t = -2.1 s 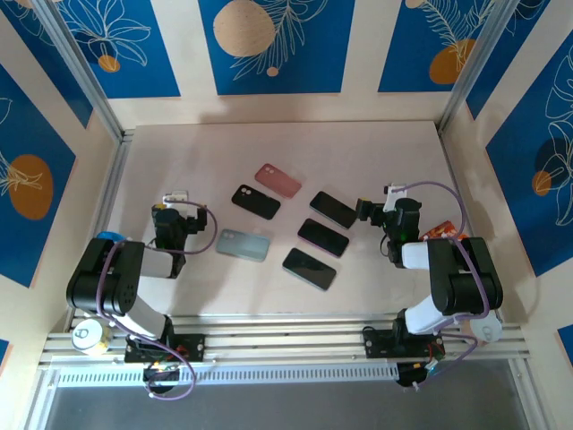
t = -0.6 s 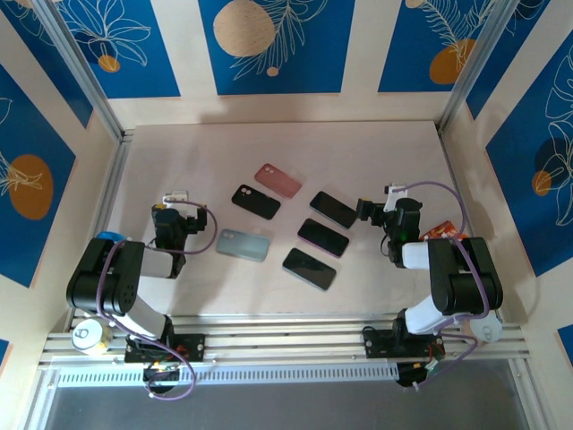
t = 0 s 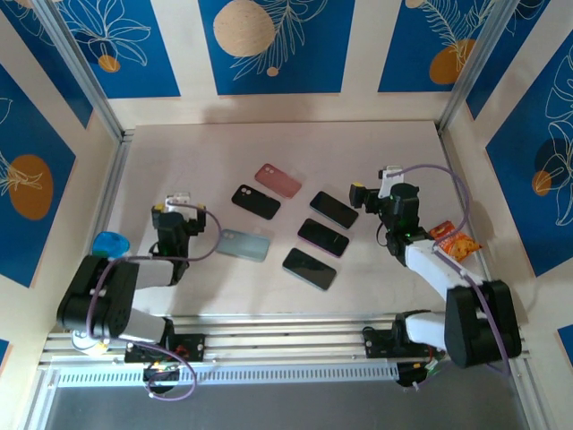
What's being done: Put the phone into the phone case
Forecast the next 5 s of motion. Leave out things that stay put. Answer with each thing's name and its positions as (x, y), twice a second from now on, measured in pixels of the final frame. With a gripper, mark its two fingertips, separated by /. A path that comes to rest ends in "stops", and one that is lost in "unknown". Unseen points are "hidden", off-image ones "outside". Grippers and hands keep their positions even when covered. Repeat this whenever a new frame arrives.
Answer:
robot's left gripper: (165, 205)/(196, 205) (186, 182)/(215, 181) (213, 214)/(238, 213) (213, 218)/(239, 217) stops
robot's right gripper: (358, 185)/(390, 183) (334, 211)/(363, 205) (321, 231)/(350, 225) (311, 236)/(337, 225) (311, 243)/(335, 229) (311, 243)/(334, 230) (305, 233)/(328, 226) (304, 238)/(330, 229) stops

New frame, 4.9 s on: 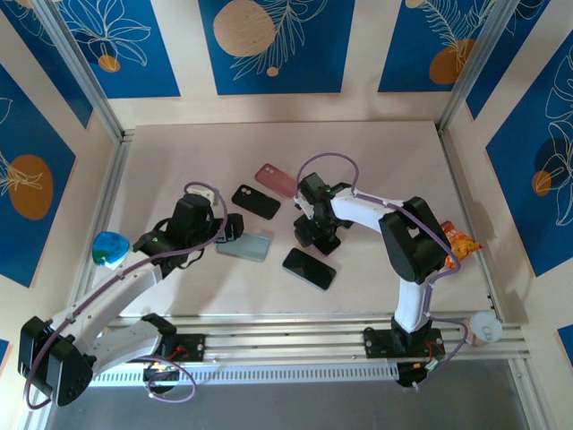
phone with purple edge: (319, 234) (317, 235) (316, 235) (312, 234) (308, 233) (304, 232) (302, 231) (300, 230) (299, 228) (291, 215) (294, 208)
robot's left gripper: (212, 221)/(238, 220) (213, 222)/(239, 222) (223, 225)/(245, 225) (245, 225)/(265, 226) (267, 225)/(283, 226) (277, 223)/(290, 222) (282, 220)/(293, 219) (286, 222)/(294, 221) (294, 221)/(295, 221) (280, 217)/(282, 217) (283, 203)/(284, 203)
robot's right gripper: (306, 240)/(327, 225) (307, 241)/(327, 227) (308, 239)/(324, 228) (303, 231)/(318, 219) (295, 238)/(309, 225) (293, 236)/(307, 224) (292, 236)/(305, 224) (292, 235)/(306, 223) (293, 235)/(308, 223) (308, 224)/(327, 222) (306, 218)/(317, 221)

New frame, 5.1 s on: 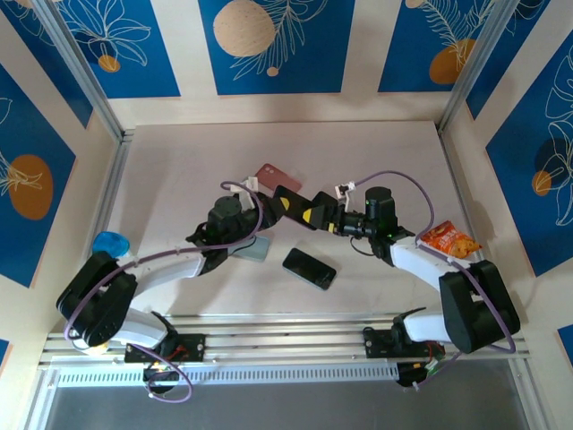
phone with purple edge: (296, 208) (299, 204) (295, 207) (290, 212) (271, 205) (267, 198) (283, 202) (299, 207) (303, 203) (276, 206) (270, 203)
robot's left gripper: (286, 203)/(287, 202) (288, 200)/(289, 199) (278, 208)/(286, 205) (247, 200)/(259, 195) (232, 192)/(244, 188) (236, 185)/(248, 181) (237, 194)/(249, 191) (244, 207)/(256, 204) (244, 193)/(257, 190) (237, 194)/(248, 189) (238, 195)/(249, 189)
robot's right gripper: (305, 215)/(315, 218) (308, 210)/(312, 212) (310, 212)/(310, 212) (305, 214)/(306, 214) (280, 205)/(282, 206) (281, 195)/(282, 196) (288, 202)/(289, 202) (306, 208)/(307, 209) (312, 202)/(313, 203) (286, 207)/(287, 208) (282, 201)/(283, 201)

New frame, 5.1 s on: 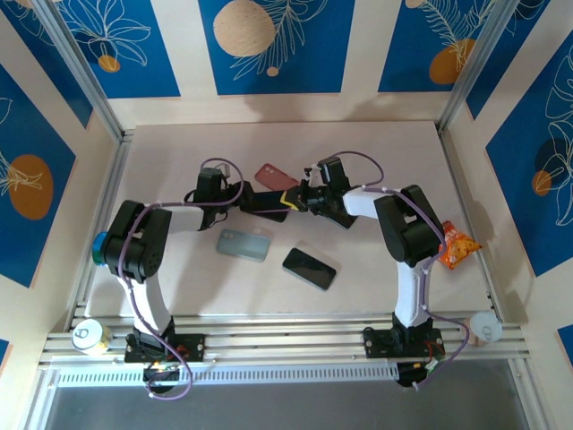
robot's left gripper: (239, 193)/(250, 188) (241, 196)/(251, 191) (242, 197)/(252, 191) (242, 197)/(252, 191) (241, 198)/(251, 192) (244, 191)/(254, 186) (253, 191)/(264, 186) (253, 193)/(264, 188) (238, 194)/(250, 189) (241, 196)/(253, 191) (242, 196)/(254, 192)

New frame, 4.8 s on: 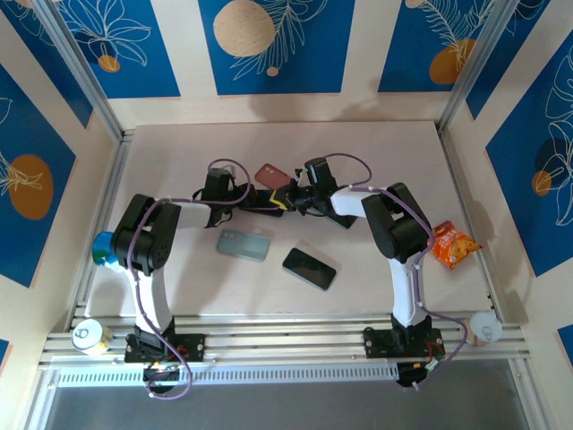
phone with purple edge: (261, 200) (260, 206) (259, 212) (261, 215) (264, 216) stops
black phone case: (261, 203) (260, 208) (259, 213) (261, 216) (264, 217) stops
robot's left gripper: (242, 196)/(254, 192) (240, 200)/(252, 195) (240, 203)/(251, 198) (243, 204)/(254, 200) (243, 204)/(255, 199) (244, 202)/(256, 197) (246, 203)/(257, 198) (247, 205)/(259, 201) (245, 209)/(256, 205) stops
robot's right gripper: (272, 201)/(273, 202) (270, 205)/(271, 206) (271, 214)/(275, 218) (268, 214)/(280, 222) (271, 214)/(287, 224) (274, 216)/(290, 226) (277, 219)/(292, 229) (275, 215)/(290, 224) (276, 213)/(290, 223) (295, 215)/(302, 219) (291, 220)/(291, 220)

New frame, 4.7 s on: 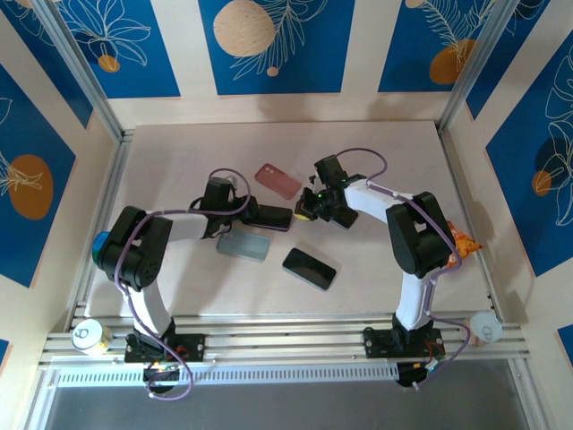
robot's right gripper: (296, 214)/(296, 214) (290, 222)/(290, 222) (285, 223)/(285, 223) (285, 223)/(285, 223) (285, 222)/(285, 222) (284, 216)/(285, 216) (286, 223)/(286, 223) (283, 225)/(283, 225) (282, 220)/(282, 220) (284, 224)/(284, 224) (285, 228)/(285, 228)

